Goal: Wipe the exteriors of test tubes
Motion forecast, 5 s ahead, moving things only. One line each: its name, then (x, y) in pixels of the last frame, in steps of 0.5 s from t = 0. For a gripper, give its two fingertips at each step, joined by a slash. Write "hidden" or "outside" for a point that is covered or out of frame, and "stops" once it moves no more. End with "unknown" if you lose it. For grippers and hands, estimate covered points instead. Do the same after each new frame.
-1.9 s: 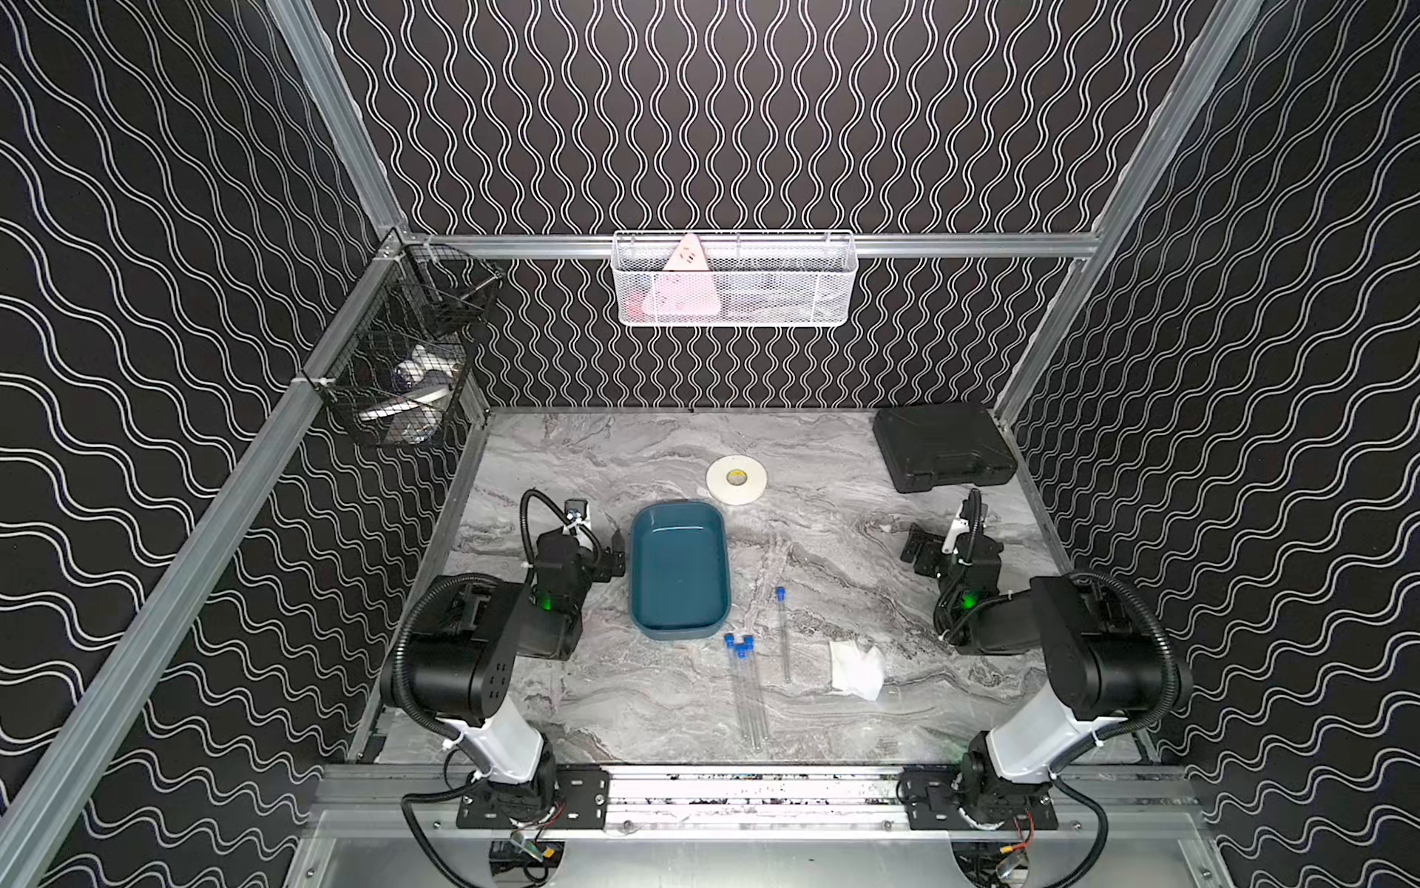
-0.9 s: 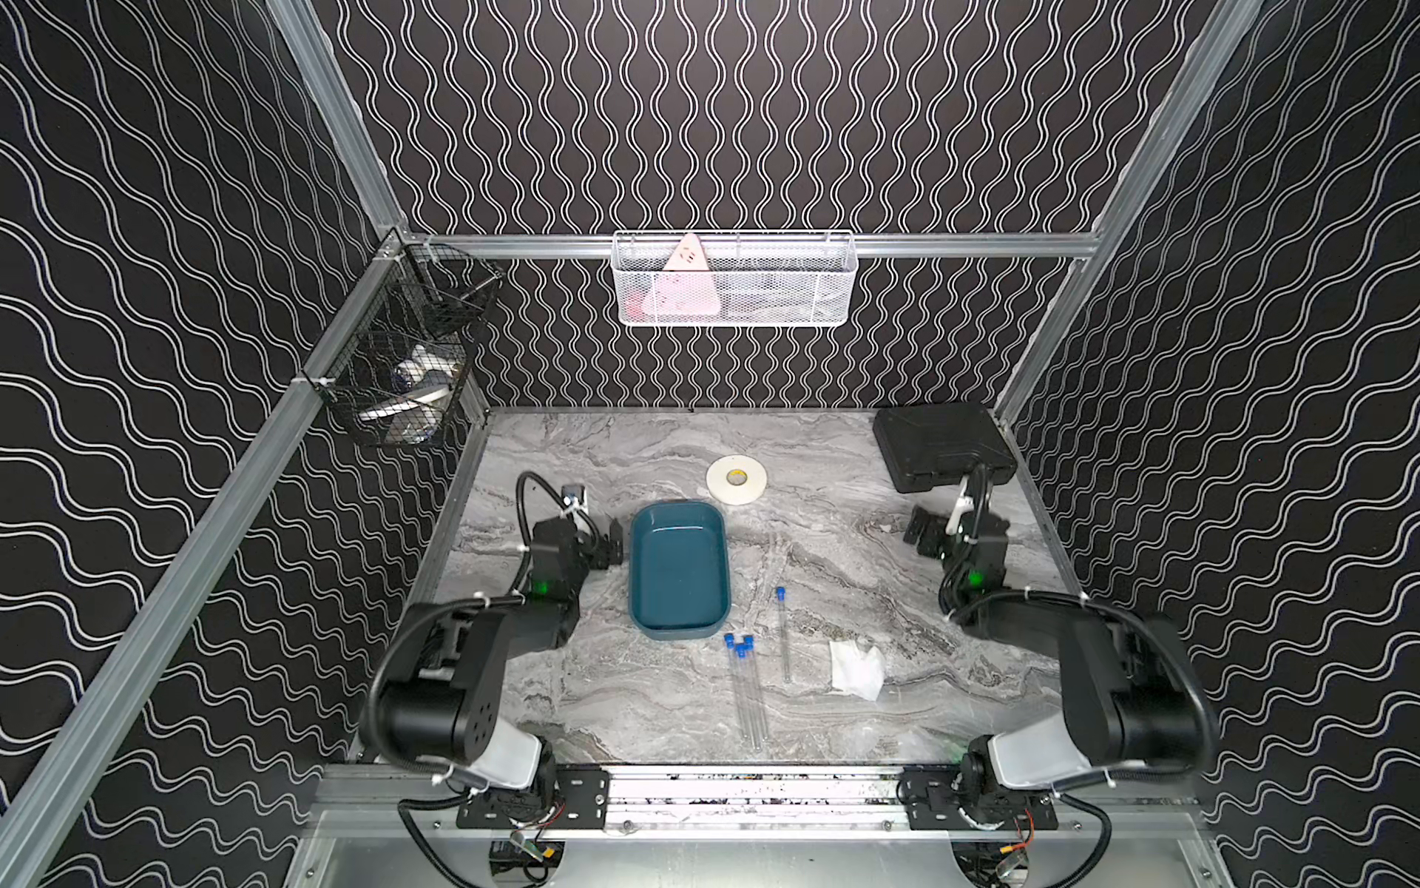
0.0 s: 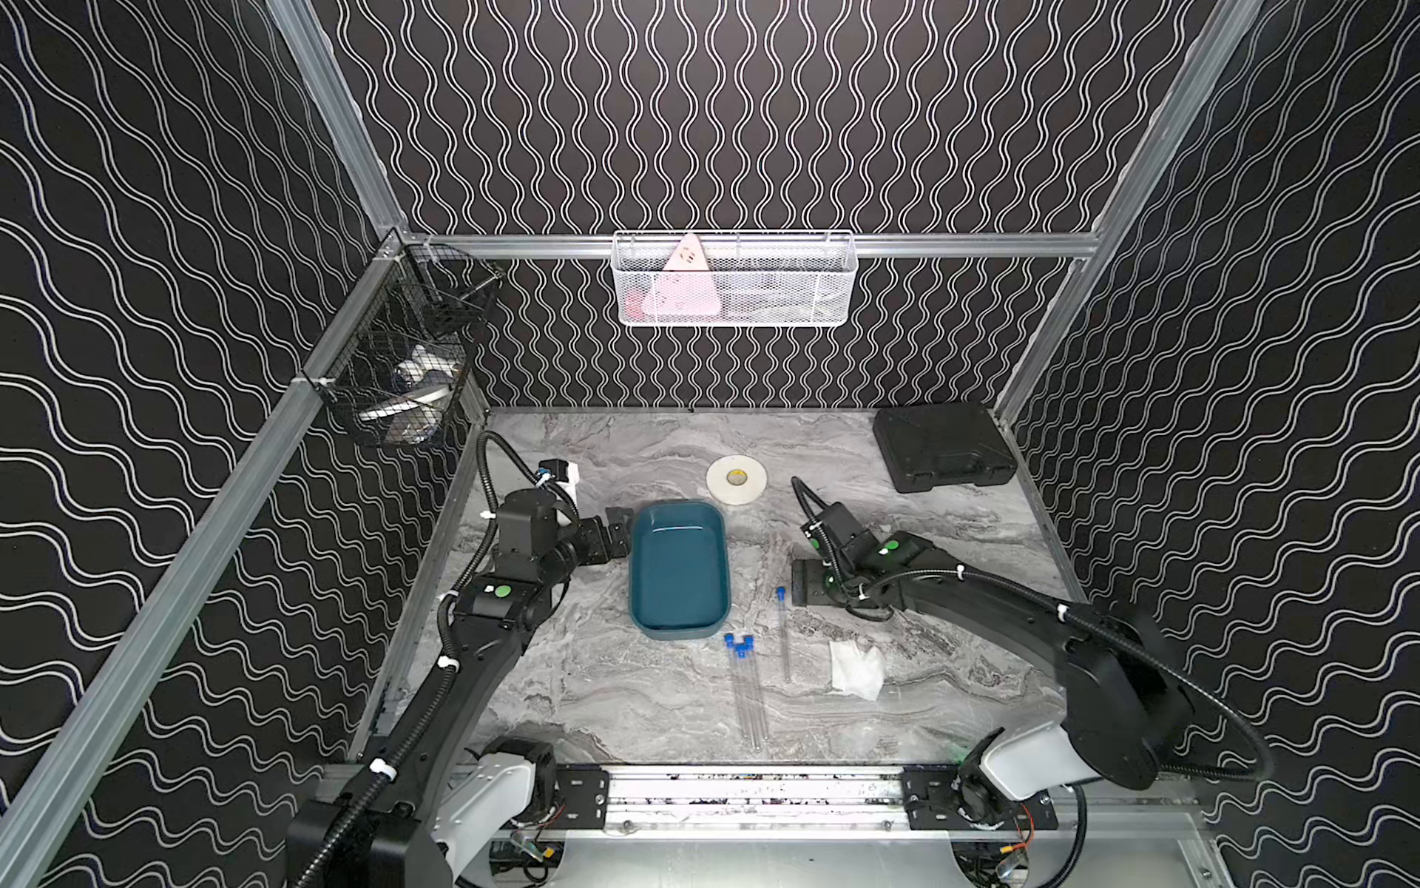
clear test tube with blue cap: (783, 635) (783, 635) (783, 635) (788, 633) (793, 631) (790, 633) (800, 591) (811, 560) (819, 539) stops
robot's left gripper: (582, 519)/(634, 514) (619, 542)/(669, 545) (628, 549)/(678, 555) (631, 553)/(681, 559) (632, 554)/(681, 560) (636, 557)/(685, 564) (691, 571)/(733, 582) (810, 582)/(839, 595) (819, 576)/(838, 584) (821, 577)/(827, 579) (818, 579)/(824, 582)
robot's right gripper: (795, 589)/(843, 590) (787, 599)/(819, 601) (787, 601)/(812, 603) (779, 600)/(801, 601) (776, 599)/(794, 600) (784, 600)/(793, 600) (808, 548)/(814, 550) (819, 496)/(825, 498) (827, 504)/(832, 506) (829, 505)/(835, 507) (819, 496)/(857, 513)

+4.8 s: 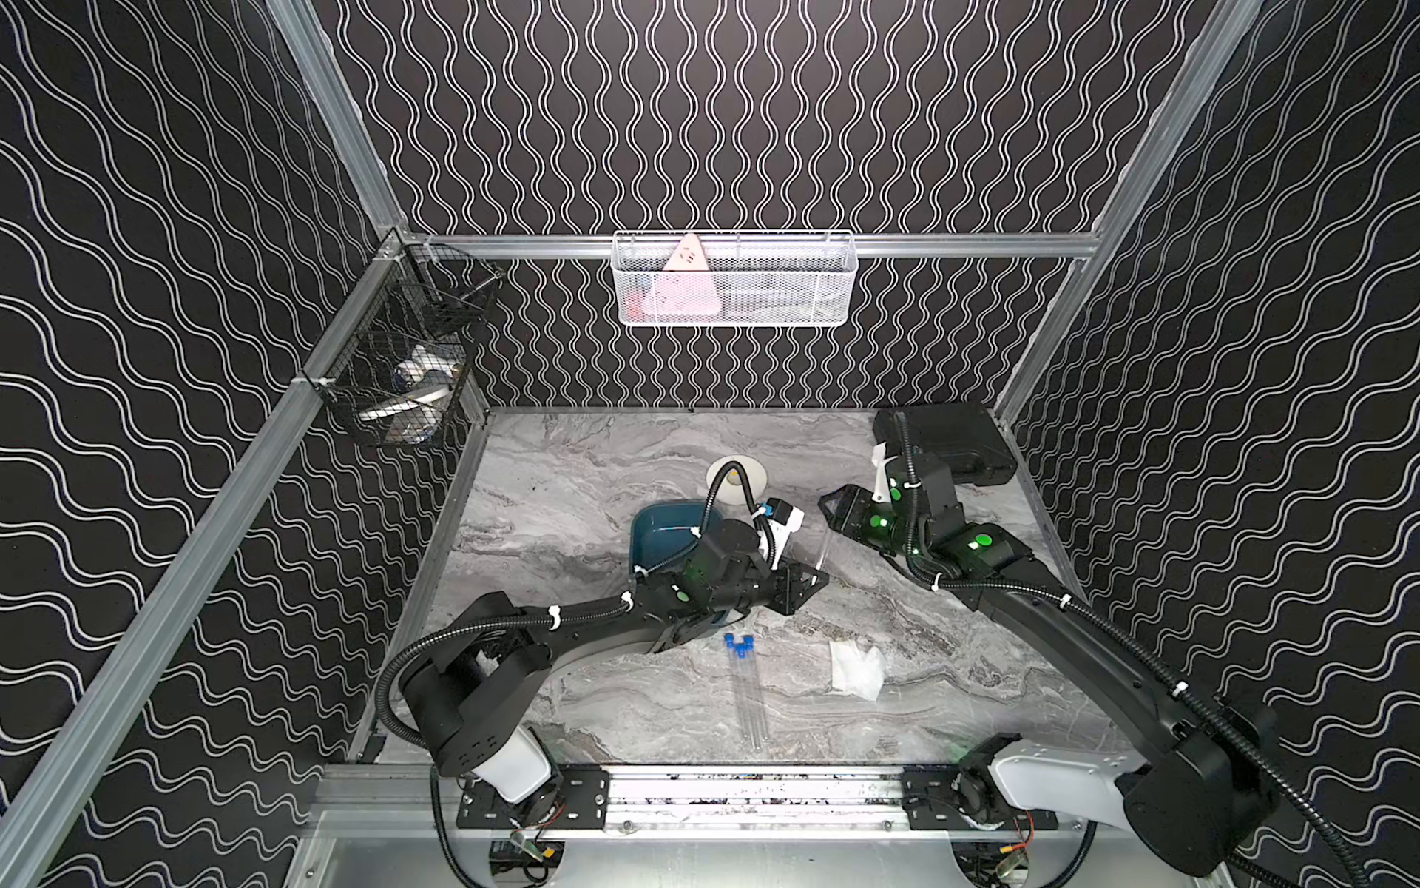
clear test tube with blue cap: (825, 539) (814, 542) (800, 543) (785, 544) stops
white wipe: (856, 668) (856, 668) (856, 668) (856, 668) (856, 668) (856, 668) (849, 664) (842, 595) (802, 561) (791, 561) (796, 535)
robot's left gripper: (822, 577)/(828, 579) (808, 577)/(814, 579) (786, 572)/(792, 574) (782, 579)/(788, 581) (781, 582)/(787, 584) (780, 585)/(786, 587) (778, 587)/(784, 589) (782, 586)/(789, 588) stops
robot's right gripper: (819, 500)/(843, 511) (838, 514)/(879, 531) (871, 624)/(908, 640) (871, 660)/(900, 673) (869, 665)/(892, 676) (865, 667)/(883, 673) (857, 672)/(864, 674) (844, 596)/(845, 596) (797, 546)/(797, 547) (781, 565)/(782, 565) (793, 523)/(794, 523)

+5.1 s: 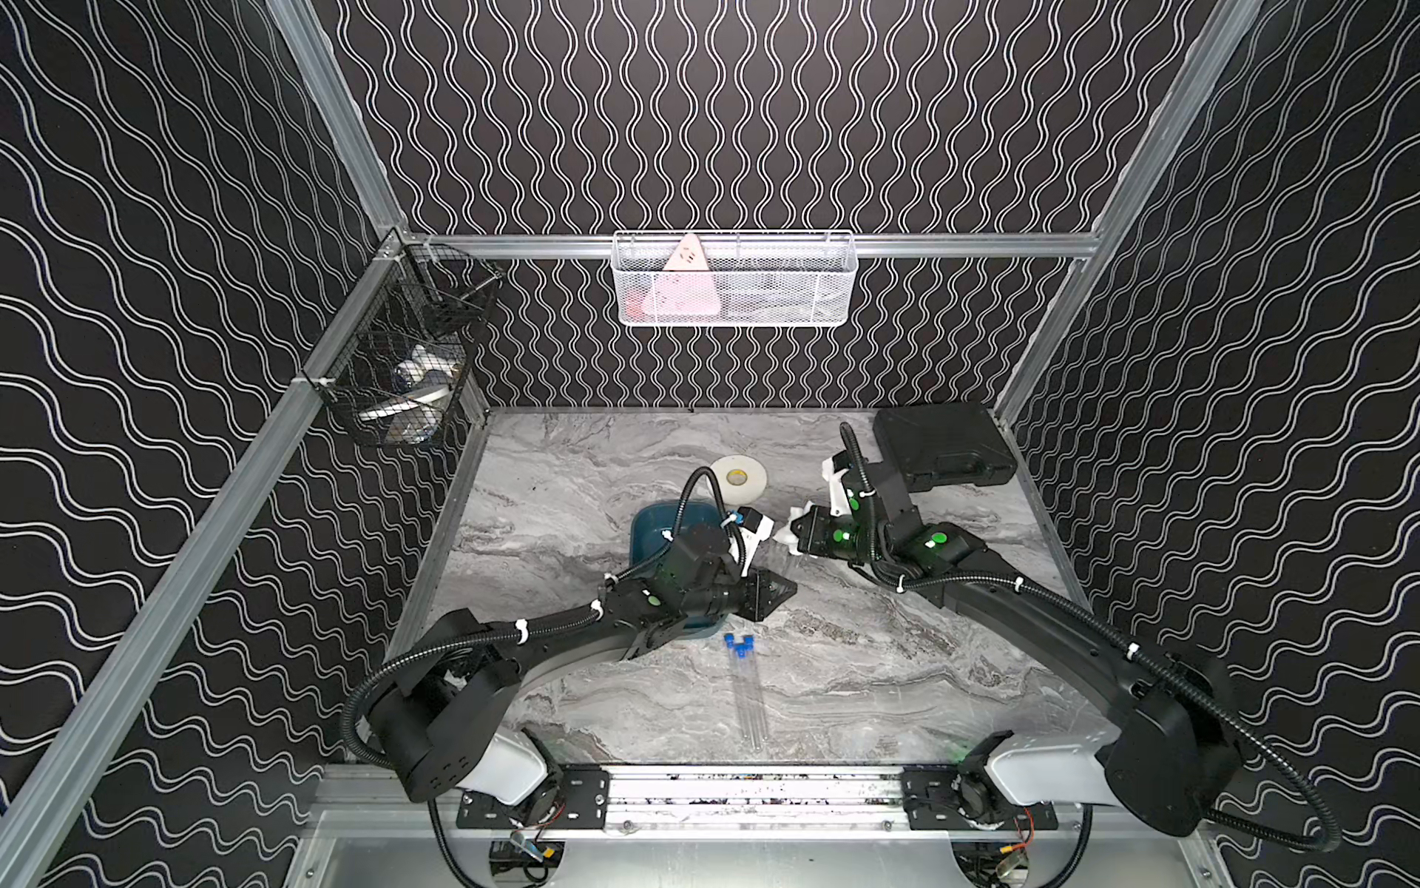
robot's right gripper: (793, 528)/(794, 528) (785, 556)/(786, 556) (799, 535)/(800, 535) (792, 561)/(792, 561) (797, 522)/(797, 522) (785, 552)/(786, 552) (797, 525)/(798, 525) (800, 524)/(800, 524) (812, 539)/(813, 540) (779, 560)/(780, 560) (799, 523)/(800, 523)

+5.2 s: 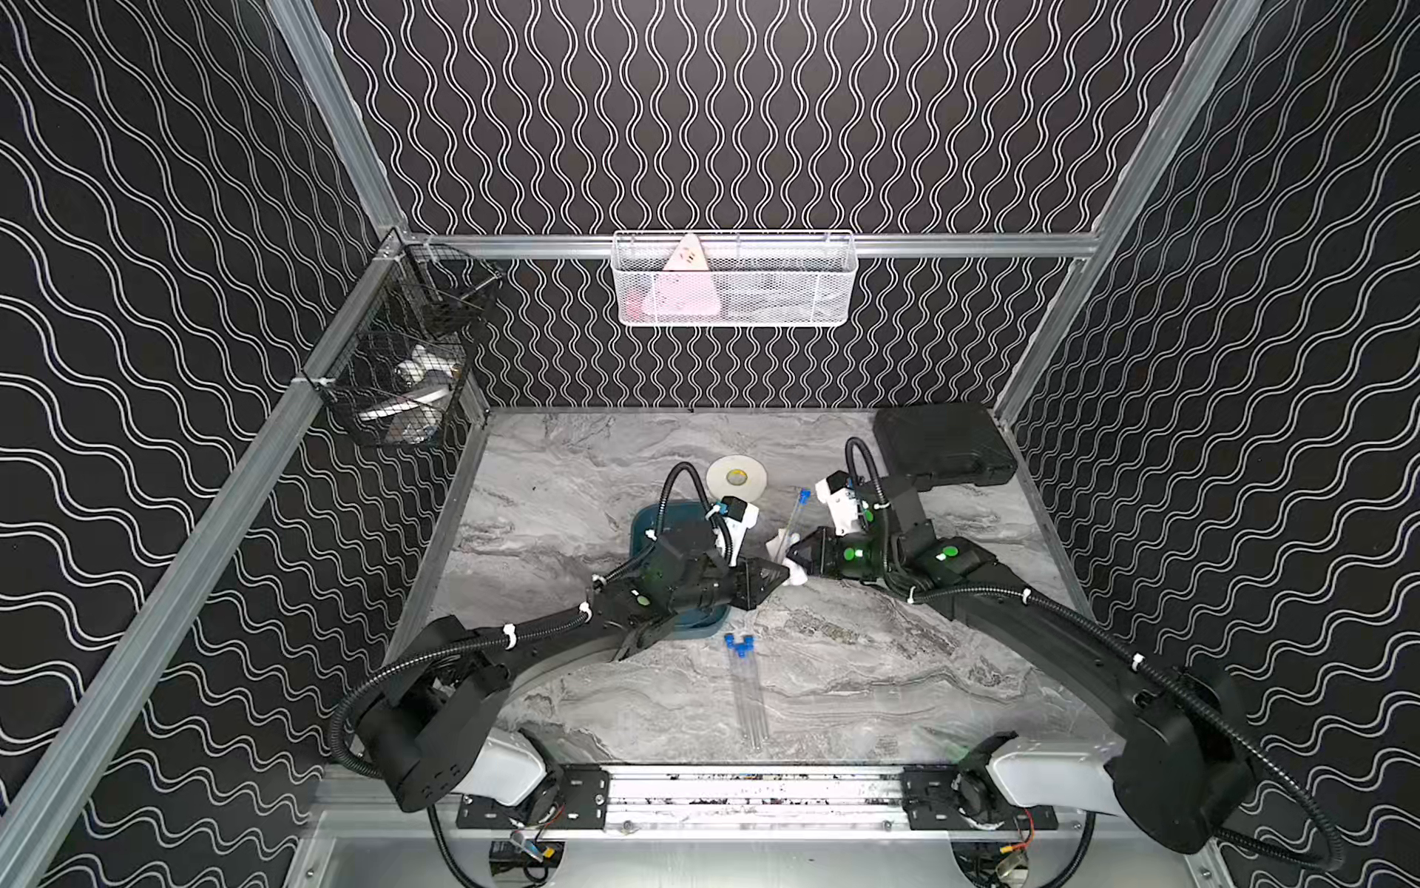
white wipe: (785, 557) (785, 559) (785, 561) (784, 556) (783, 549) (783, 542) (788, 523) (791, 520) (795, 519) (803, 519) (807, 531)
robot's right gripper: (786, 554)/(787, 554) (800, 515)/(801, 515) (782, 562)/(783, 562) (794, 515)/(795, 514) (778, 565)/(779, 564) (794, 505)/(795, 504) (780, 524)/(781, 523) (774, 544)/(775, 543) (806, 495)/(808, 495) (785, 542)/(786, 541) (810, 518)/(812, 517)

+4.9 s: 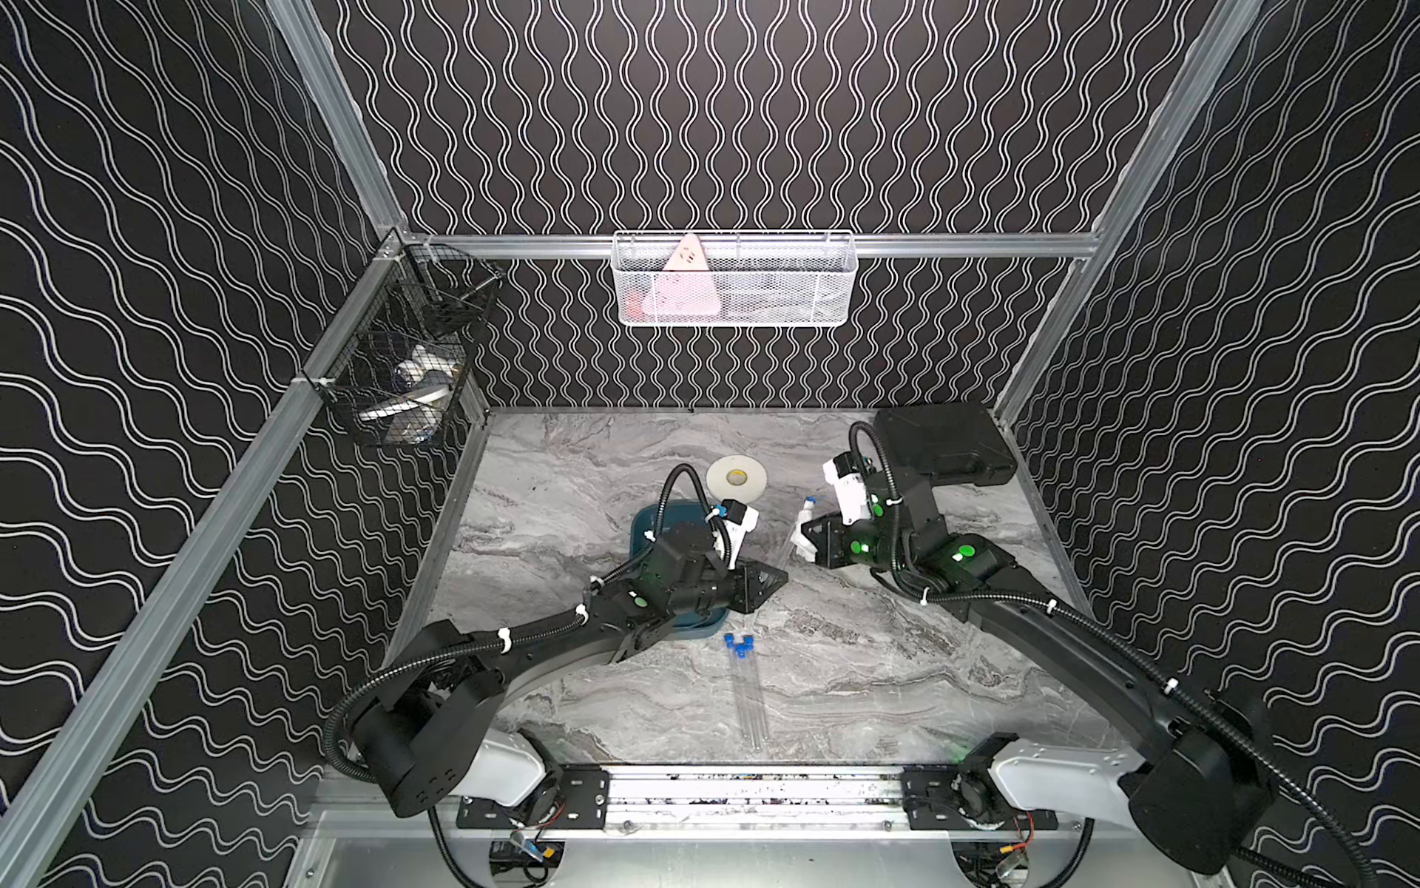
white wipe: (805, 535) (798, 531) (777, 545) (783, 537) (788, 543) (793, 542) (795, 523) (779, 539) (782, 523) stops
robot's right gripper: (804, 527)/(804, 527) (785, 549)/(786, 549) (797, 521)/(798, 521) (779, 556)/(780, 556) (804, 498)/(805, 497) (780, 551)/(782, 550) (799, 503)/(800, 502) (769, 550)/(770, 549) (783, 497)/(785, 496) (768, 544)/(770, 544) (783, 499)/(784, 498)

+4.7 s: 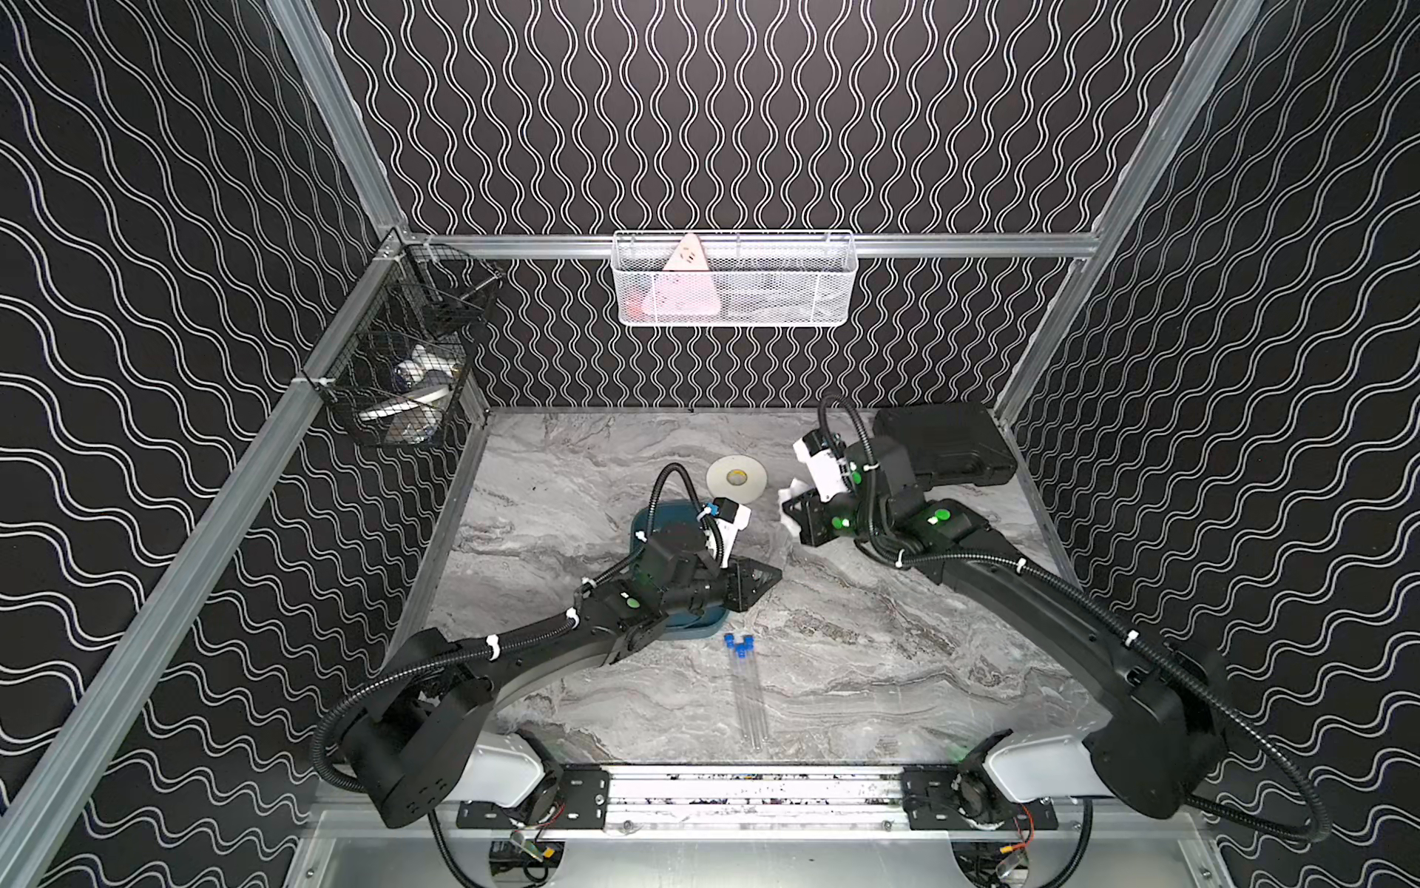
white wipe: (794, 506) (772, 526) (790, 519) (781, 553) (777, 522) (786, 518) (787, 521) (770, 527) (781, 498) (770, 522) (790, 503)
robot's right gripper: (785, 506)/(786, 506) (762, 531)/(763, 530) (788, 521)/(789, 521) (778, 549)/(779, 548) (769, 526)/(770, 526) (768, 551)/(769, 551) (778, 524)/(779, 524) (761, 529)/(761, 529) (767, 508)/(768, 508) (761, 532)/(761, 531) (787, 497)/(788, 496)

